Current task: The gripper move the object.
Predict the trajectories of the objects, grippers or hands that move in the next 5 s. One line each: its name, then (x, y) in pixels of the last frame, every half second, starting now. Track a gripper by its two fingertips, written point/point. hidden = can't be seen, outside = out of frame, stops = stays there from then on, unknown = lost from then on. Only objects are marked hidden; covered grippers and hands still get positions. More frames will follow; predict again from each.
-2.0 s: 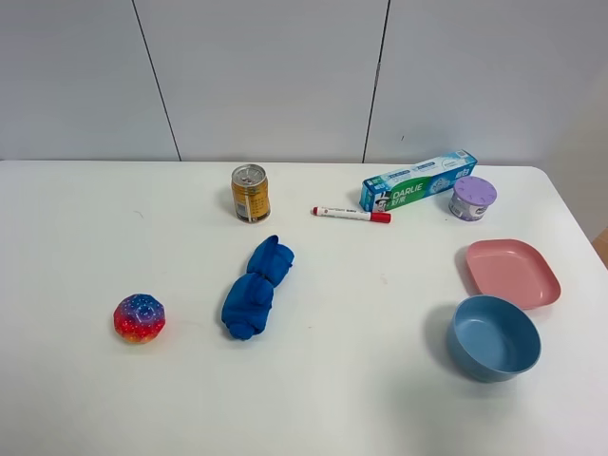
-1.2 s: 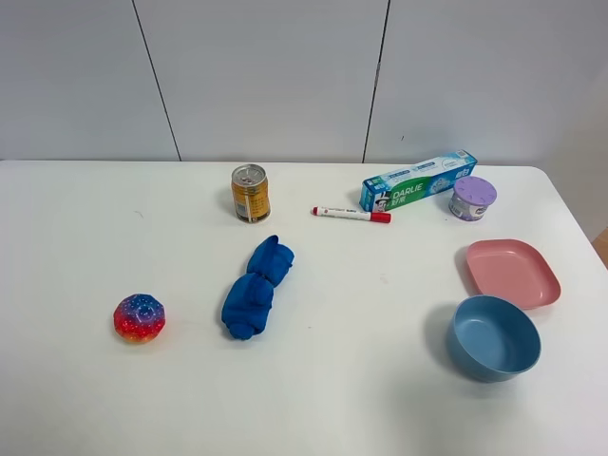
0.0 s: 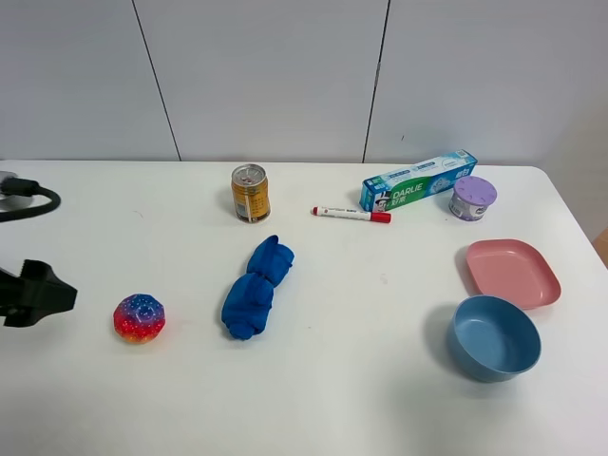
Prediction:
multicolored speckled ball: (139, 318) (139, 318) (139, 318) (139, 318) (139, 318) (139, 318) (138, 318) (143, 287) (208, 204) (355, 170) (373, 228)
black robot gripper: (72, 302)/(51, 276) (132, 309)/(121, 284) (160, 315)/(158, 291) (160, 321)/(162, 298) (158, 329)/(162, 305) (158, 334)/(163, 310) (160, 333)/(163, 308) (165, 300)/(162, 275) (233, 218)/(227, 191) (385, 185)/(378, 160) (394, 247)/(391, 223)

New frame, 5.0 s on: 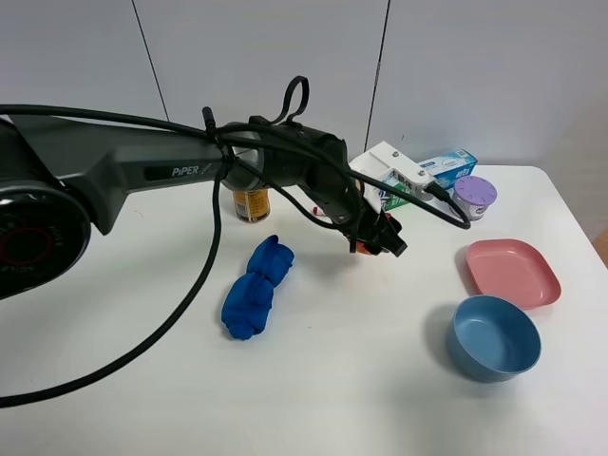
multicolored speckled ball: (373, 234) (362, 246) (351, 258) (340, 270) (308, 284) (299, 284) stops
black robot gripper: (393, 253)/(390, 229) (390, 263)/(391, 240) (386, 274)/(392, 251) (383, 285)/(392, 263) (394, 175)/(406, 152) (247, 151)/(257, 115) outside outside outside outside outside

